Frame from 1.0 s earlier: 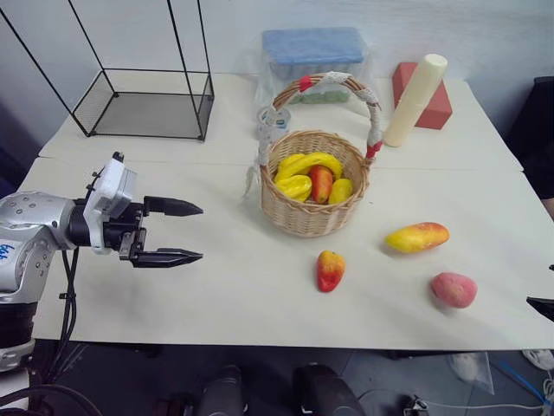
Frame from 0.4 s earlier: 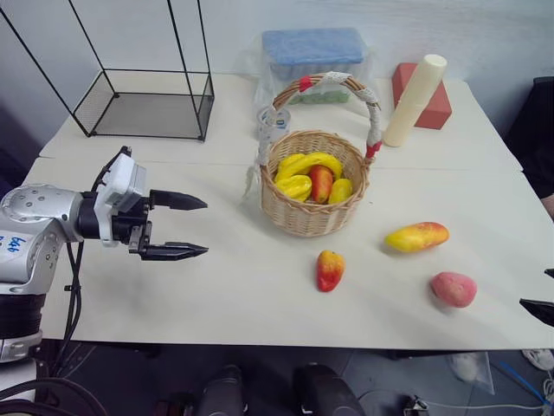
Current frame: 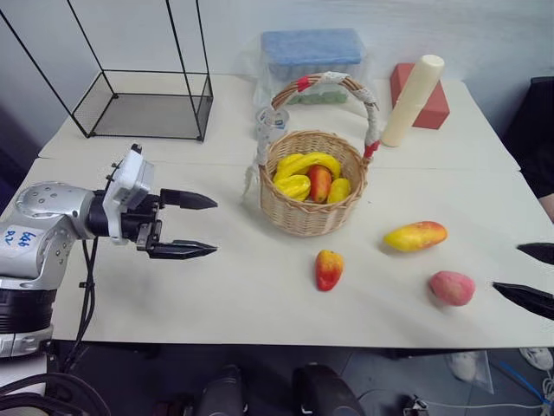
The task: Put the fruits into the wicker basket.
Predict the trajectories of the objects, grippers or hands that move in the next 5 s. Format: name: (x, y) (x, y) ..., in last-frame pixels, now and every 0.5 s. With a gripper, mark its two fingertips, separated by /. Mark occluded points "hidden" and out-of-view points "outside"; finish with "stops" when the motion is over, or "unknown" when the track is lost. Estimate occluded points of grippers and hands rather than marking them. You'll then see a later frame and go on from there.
red and yellow fruit: (330, 270) (330, 270) (327, 270) (319, 227) (310, 175) (307, 192) (307, 194) stops
pink peach: (454, 289) (454, 289) (454, 289) (454, 289) (454, 289) (454, 288) (455, 284) (455, 280) (450, 271) (332, 161) (321, 166)
left gripper: (218, 205)/(217, 249) (251, 215)/(241, 265) (254, 216)/(246, 266) (254, 208)/(249, 258) (257, 200)/(255, 251) (264, 201)/(262, 252) (274, 205)/(269, 257) (284, 209)/(276, 262) (280, 205)/(275, 257) (277, 201)/(274, 252) (277, 197)/(274, 247)
right gripper: (516, 247)/(493, 284) (355, 242)/(343, 282) (332, 249)/(322, 283) (325, 212)/(314, 237) (327, 150)/(306, 177) (358, 168)/(332, 198) (416, 223)/(387, 247) (474, 278)/(441, 296) (459, 268)/(427, 276) (341, 151)/(311, 172) (372, 172)/(342, 200)

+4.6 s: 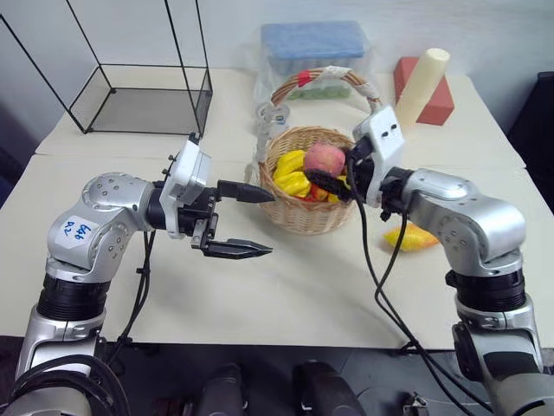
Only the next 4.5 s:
pink peach: (325, 162) (320, 167) (315, 173) (313, 175) (313, 175) (314, 174) (314, 171) (313, 169) (345, 164) (441, 180)
yellow-orange mango: (416, 237) (416, 237) (416, 237) (414, 235) (380, 202) (329, 168) (318, 185) (315, 181) (334, 168) (427, 185)
wicker basket: (315, 172) (315, 172) (315, 172) (315, 172) (315, 172) (315, 172) (315, 172) (317, 169) (351, 161) (446, 180)
left gripper: (275, 199)/(273, 250) (277, 196)/(275, 247) (280, 193)/(277, 244) (279, 190)/(277, 241) (271, 183)/(273, 233) (262, 176)/(268, 224) (264, 175)/(270, 223) (265, 174)/(271, 221) (268, 172)/(274, 220) (278, 170)/(282, 217)
right gripper: (336, 149)/(304, 172) (381, 178)/(352, 207) (425, 208)/(400, 242) (423, 219)/(410, 251) (382, 190)/(372, 214) (354, 140)/(332, 172) (367, 132)/(339, 162) (372, 132)/(345, 141) (418, 137)/(398, 141) (525, 165)/(502, 168)

